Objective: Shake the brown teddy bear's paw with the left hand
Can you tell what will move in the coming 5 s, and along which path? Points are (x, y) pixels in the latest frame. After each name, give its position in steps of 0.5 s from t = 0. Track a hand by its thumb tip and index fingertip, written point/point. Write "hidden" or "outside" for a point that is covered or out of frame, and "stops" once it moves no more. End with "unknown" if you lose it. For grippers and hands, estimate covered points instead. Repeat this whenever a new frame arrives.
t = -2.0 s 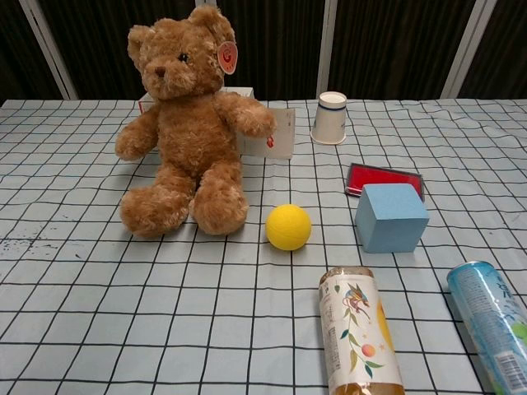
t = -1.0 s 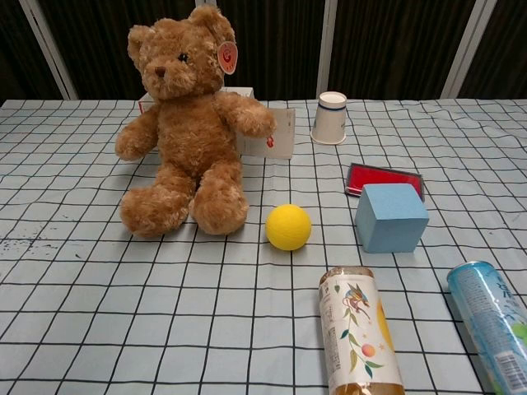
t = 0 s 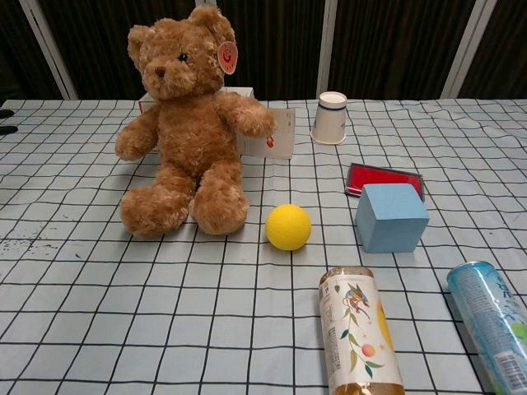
black robot hand with orange thumb: (0, 89)/(13, 113) (54, 101)/(70, 114) (88, 114)/(102, 121) (95, 115)/(104, 123) (117, 117)/(119, 125) (129, 123)/(127, 131) (133, 127)/(129, 135) (132, 133)/(129, 139) (133, 136)/(130, 140) (132, 134)/(129, 139) (133, 129)/(129, 134)

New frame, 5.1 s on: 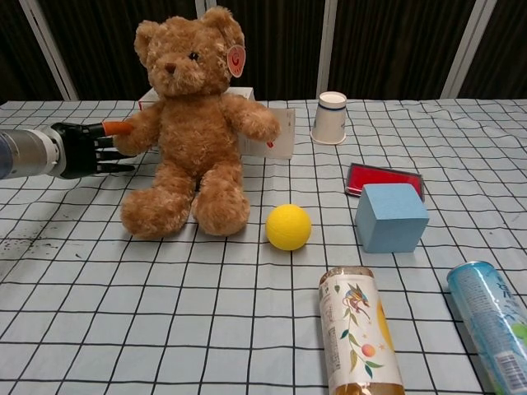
brown teddy bear: (194, 128) (193, 128) (186, 129) (188, 129) (179, 130) (178, 130) (175, 130) (168, 129) (170, 130) (176, 131) (176, 131)
black robot hand with orange thumb: (133, 128)/(129, 132) (129, 114)/(125, 120) (125, 122)/(120, 127) (126, 117)/(121, 122) (120, 122)/(114, 120) (120, 117)/(113, 109) (115, 116)/(109, 106) (113, 131)/(108, 120) (121, 136)/(115, 124) (125, 124)/(119, 112) (124, 123)/(118, 110)

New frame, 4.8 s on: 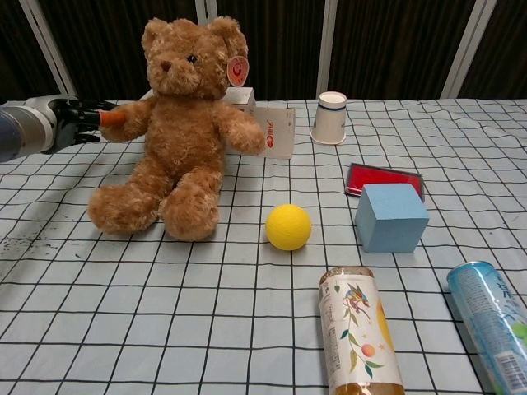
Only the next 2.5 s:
black robot hand with orange thumb: (125, 118)/(119, 106) (122, 129)/(115, 117) (134, 137)/(115, 113) (96, 137)/(78, 93) (48, 136)/(40, 78) outside

